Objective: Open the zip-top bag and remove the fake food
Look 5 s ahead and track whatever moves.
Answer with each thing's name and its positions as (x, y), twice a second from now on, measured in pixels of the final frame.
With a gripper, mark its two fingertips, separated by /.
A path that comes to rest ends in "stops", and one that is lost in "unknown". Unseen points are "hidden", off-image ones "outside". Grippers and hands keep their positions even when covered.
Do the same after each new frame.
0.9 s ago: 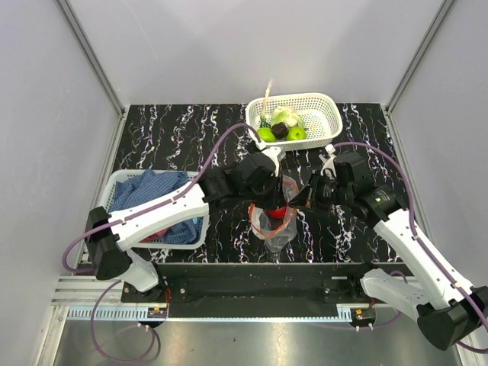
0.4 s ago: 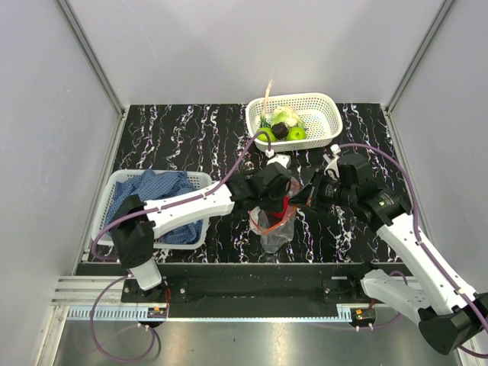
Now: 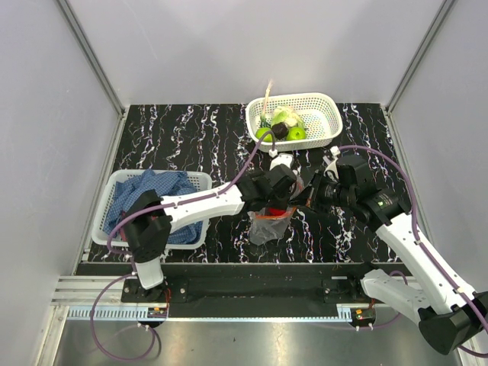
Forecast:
clear zip-top bag with orange seal: (274, 210) (274, 204) (276, 201) (281, 200) (286, 216) (289, 217) (297, 214) (306, 220) (315, 232) (316, 228) (318, 215)
round red fake fruit: (278, 207) (281, 203) (285, 202) (287, 202) (293, 219) (298, 188) (305, 129) (307, 115) (310, 115) (317, 124) (322, 125)
robot's left gripper: (281, 201)/(288, 202) (270, 198)/(289, 201) (278, 194)/(288, 195) (280, 197)/(293, 201) (287, 222)/(300, 229) (291, 185)/(303, 192) (290, 122)/(302, 122) (298, 115)/(310, 113) (300, 117)/(311, 115) (292, 125)/(313, 123) (255, 111)/(279, 111)
robot's right gripper: (290, 204)/(290, 204) (291, 207)/(291, 207) (297, 210)/(297, 210) (307, 212)/(307, 212) (313, 207)/(313, 207) (316, 211)/(316, 211) (319, 216)/(319, 216) (324, 222)/(324, 222) (332, 233)/(332, 233) (334, 233)/(334, 233) (319, 207)/(319, 207)

